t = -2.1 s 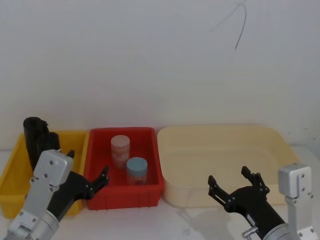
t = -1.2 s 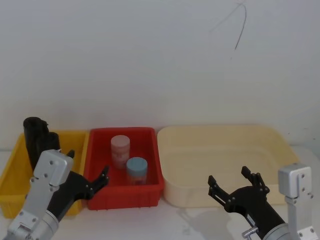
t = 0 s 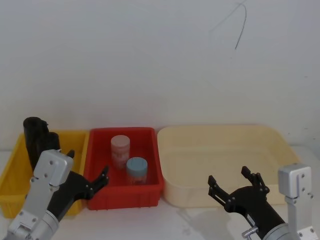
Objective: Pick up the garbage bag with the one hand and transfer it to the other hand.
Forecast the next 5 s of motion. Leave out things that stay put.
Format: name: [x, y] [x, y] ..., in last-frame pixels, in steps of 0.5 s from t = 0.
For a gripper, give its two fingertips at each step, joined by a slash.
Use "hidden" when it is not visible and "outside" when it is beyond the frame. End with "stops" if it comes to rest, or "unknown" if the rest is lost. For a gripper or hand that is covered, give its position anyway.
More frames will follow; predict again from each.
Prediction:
robot's left gripper: [80, 152]/[112, 169] [80, 150]/[112, 167] [76, 128]/[108, 145] [50, 124]/[85, 140] [3, 140]/[42, 155] outside/[18, 159] outside/[23, 153] [16, 138]/[47, 152] [29, 136]/[57, 148] [42, 134]/[68, 146] [50, 136]/[76, 147]
robot's right gripper: [212, 176]/[244, 167] [209, 174]/[241, 164] [182, 152]/[213, 141] [148, 139]/[178, 127] [123, 138]/[153, 125] [111, 140]/[140, 127] [110, 145]/[138, 132] [113, 149]/[141, 137] [116, 156]/[143, 143] [116, 161]/[143, 148] [115, 165]/[142, 151]

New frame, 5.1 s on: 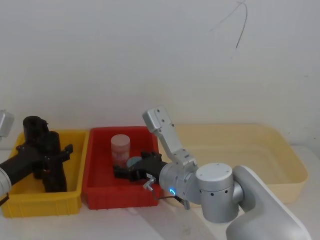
black garbage bag roll: [51, 162] [51, 162] [51, 162] [51, 162] [51, 162] [51, 162] [51, 162] [51, 162] [50, 161] [52, 151] [56, 133]
toothpick jar with blue lid: [137, 172] [137, 172] [137, 172] [137, 172] [137, 172] [137, 172] [136, 172] [136, 172] [135, 172] [137, 162] [141, 146]
robot's left gripper: [51, 136]/[76, 147] [51, 139]/[76, 150] [49, 142]/[74, 152] [48, 143]/[73, 153] [48, 143]/[72, 154] [48, 143]/[73, 154] [49, 144]/[74, 154] [51, 144]/[71, 153] [55, 146]/[67, 151] [56, 147]/[66, 151] [58, 134]/[67, 139]
robot's right gripper: [115, 165]/[141, 152] [114, 167]/[140, 153] [112, 163]/[139, 148] [112, 157]/[138, 143] [114, 161]/[140, 147] [120, 165]/[144, 150] [122, 170]/[146, 154] [122, 173]/[142, 159] [124, 172]/[140, 161] [124, 173]/[140, 162] [125, 161]/[141, 151]

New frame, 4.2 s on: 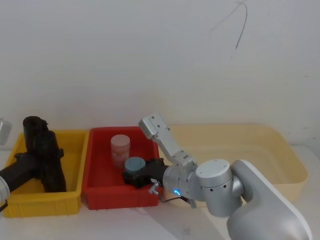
black garbage bag roll: [50, 161] [53, 144] [57, 126] [80, 103] [115, 75] [134, 69] [139, 68] stops
toothpick jar with blue lid: [135, 172] [139, 156] [142, 139] [162, 123] [192, 106] [211, 118] [207, 148] [207, 157] stops
robot's left gripper: [56, 147]/[66, 151] [56, 146]/[66, 150] [61, 119]/[71, 124] [86, 70]/[96, 77] [127, 52]/[135, 58] [146, 52]/[153, 58] [150, 51]/[157, 57] stops
robot's right gripper: [124, 173]/[140, 162] [124, 173]/[140, 162] [127, 146]/[144, 136] [151, 101]/[170, 93] [185, 94]/[204, 88] [206, 114]/[224, 109] [205, 121]/[228, 115] [202, 123]/[230, 115] [190, 114]/[217, 106] [166, 103]/[192, 94] [152, 92]/[178, 83]

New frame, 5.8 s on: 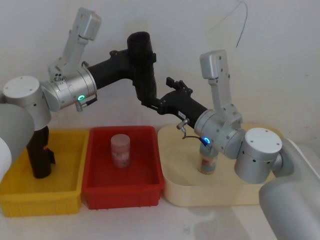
black garbage bag roll: [142, 68] [142, 68] [142, 68] [142, 68] [142, 68] [142, 68] [141, 68] [140, 68] [140, 68] [147, 67] [170, 69]
robot's left gripper: [151, 51]/[158, 57] [151, 51]/[158, 57] [151, 51]/[158, 57] [151, 51]/[158, 57] [151, 51]/[158, 57] [151, 51]/[158, 57] [151, 51]/[158, 57] [151, 51]/[158, 57] [148, 48]/[162, 59] [145, 46]/[165, 62] [145, 46]/[165, 62]
robot's right gripper: [141, 89]/[167, 78] [135, 91]/[161, 79] [133, 90]/[160, 77] [131, 89]/[158, 76] [127, 86]/[154, 73] [125, 83]/[152, 71] [129, 79]/[147, 71] [130, 79]/[145, 71] [129, 78]/[145, 71] [134, 77]/[150, 70] [159, 76]/[175, 71]

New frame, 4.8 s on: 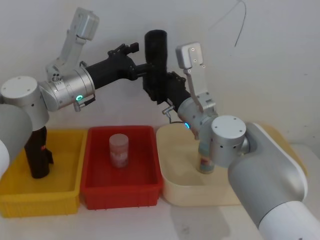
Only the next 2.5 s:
black garbage bag roll: [157, 67] [190, 73] [230, 86] [228, 99] [227, 111] [226, 119]
robot's right gripper: [148, 75]/[163, 70] [183, 81]/[199, 77] [217, 94]/[234, 91] [217, 100]/[234, 96] [209, 104]/[236, 97] [208, 105]/[236, 97]

